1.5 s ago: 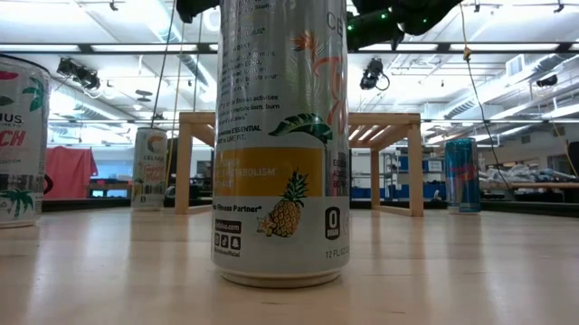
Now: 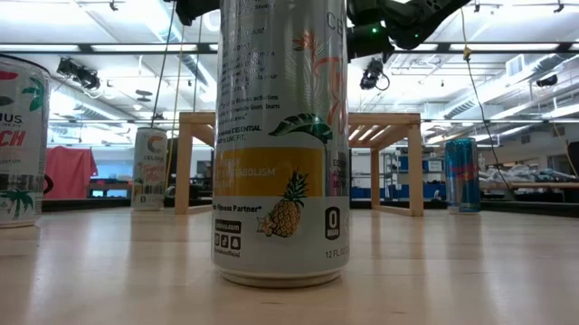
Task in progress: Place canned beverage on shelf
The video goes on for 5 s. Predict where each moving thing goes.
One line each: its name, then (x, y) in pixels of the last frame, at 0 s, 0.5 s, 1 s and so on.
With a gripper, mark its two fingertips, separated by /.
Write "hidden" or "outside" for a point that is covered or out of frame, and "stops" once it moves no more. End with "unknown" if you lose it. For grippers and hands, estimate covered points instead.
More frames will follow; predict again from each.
robot's right gripper: (272, 53)/(281, 65) (264, 61)/(273, 71) (272, 69)/(282, 78) (271, 69)/(280, 78) (271, 69)/(280, 78) (271, 77)/(282, 86) (275, 60)/(287, 71) (321, 18)/(328, 35) (379, 17)/(386, 38) outside/(397, 18) outside

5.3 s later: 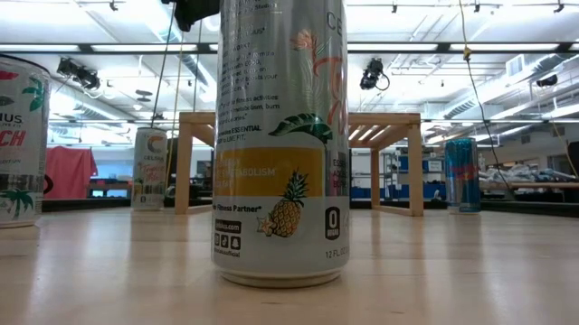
silver Celsius can: (281, 122) (281, 122) (281, 122) (281, 122) (281, 122) (281, 122) (281, 122) (281, 122) (285, 122) (262, 109) (240, 96)
robot's left gripper: (233, 6)/outside (233, 6)/outside (232, 13)/outside (232, 14)/outside (232, 14)/outside (230, 20)/outside (229, 22)/outside (229, 22)/outside (229, 22)/outside (229, 22)/outside (228, 27)/outside
robot's right gripper: outside outside outside outside outside outside outside outside outside outside/(206, 19) (218, 23)/(227, 52)

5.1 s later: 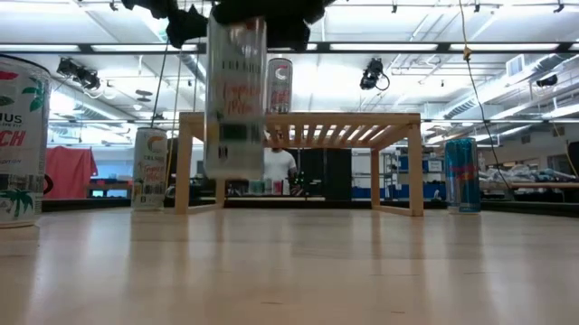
silver Celsius can: (235, 93) (280, 32) (320, 38) (323, 71) (323, 86) stops
robot's left gripper: (226, 31)/(223, 1) (224, 36)/(221, 6) (223, 37)/(221, 6) (220, 44)/(218, 15) (218, 48)/(215, 20) stops
robot's right gripper: (223, 15)/(234, 44) outside/(288, 3) outside/(325, 16) (313, 38)/(322, 49) (311, 63)/(319, 74) (311, 64)/(320, 75) (310, 63)/(321, 76) (315, 58)/(327, 71) (331, 14)/(341, 35) outside outside

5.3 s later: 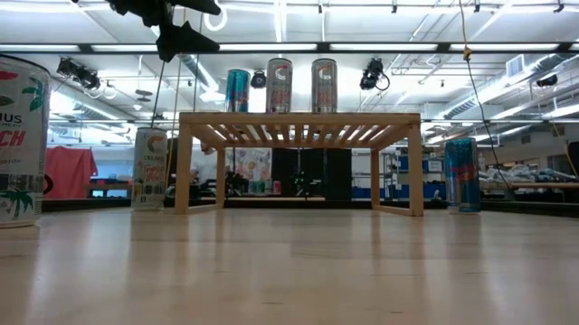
white and pink can: hidden hidden hidden hidden hidden hidden hidden hidden hidden (552, 59) (420, 39)
robot's left gripper: (218, 48)/(218, 14) (218, 48)/(218, 14) (215, 53)/(215, 21) (215, 53)/(216, 20) (215, 53)/(216, 20) (214, 54)/(217, 19) (214, 54)/(217, 19) (215, 53)/(217, 18) (215, 53)/(217, 18) (211, 59)/(214, 24) (210, 60)/(213, 26)
robot's right gripper: outside outside outside outside outside outside outside outside outside (565, 25)/(545, 64) (422, 22)/(423, 43)

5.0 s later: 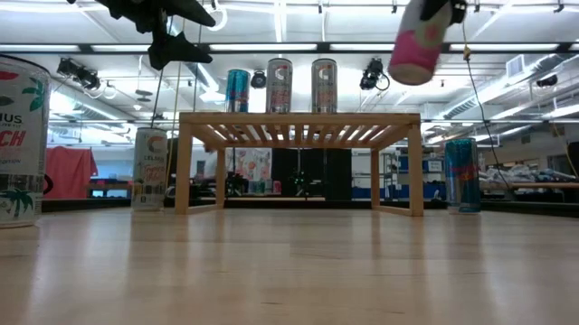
white and pink can: (420, 39) (401, 57) (382, 75) (368, 91) (367, 98) stops
robot's left gripper: (210, 60)/(213, 26) (209, 62)/(211, 29) (208, 64)/(210, 31) (207, 64)/(209, 32) (205, 68)/(206, 37) (204, 68)/(206, 37) (205, 67)/(206, 37) (205, 67)/(205, 38) (206, 64)/(201, 35) stops
robot's right gripper: (422, 22)/(423, 43) (378, 48)/(384, 59) (366, 74)/(373, 82) (366, 86)/(373, 94) (363, 92)/(371, 100) (361, 91)/(372, 102) (362, 74)/(372, 85) (381, 22)/(392, 40) (420, 46)/(438, 56) (432, 92)/(456, 97) (445, 123)/(476, 120)

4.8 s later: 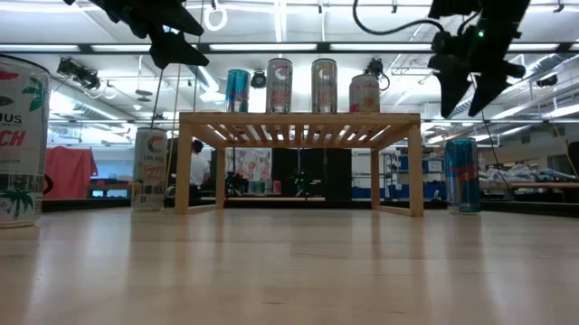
blue Red Bull can: (462, 175) (462, 175) (462, 175) (460, 175) (460, 163) (460, 125) (426, 94) (390, 66) (346, 53) (312, 48) (310, 51)
robot's left gripper: (207, 63)/(201, 35) (206, 63)/(201, 35) (206, 63)/(201, 35) (206, 63)/(201, 35) (207, 62)/(201, 35) (234, 63)/(227, 37) (284, 65)/(288, 40) (295, 63)/(301, 37) (307, 74)/(314, 47) (310, 67)/(315, 38) (310, 64)/(314, 46)
robot's right gripper: (444, 117)/(472, 116) (451, 140)/(485, 136) (445, 157)/(477, 154) (445, 161)/(465, 158) (444, 142)/(463, 142) (448, 104)/(464, 106) (415, 70)/(429, 81) (380, 39)/(394, 54) (333, 31)/(348, 47) (301, 20)/(316, 39) (301, 22)/(316, 40)

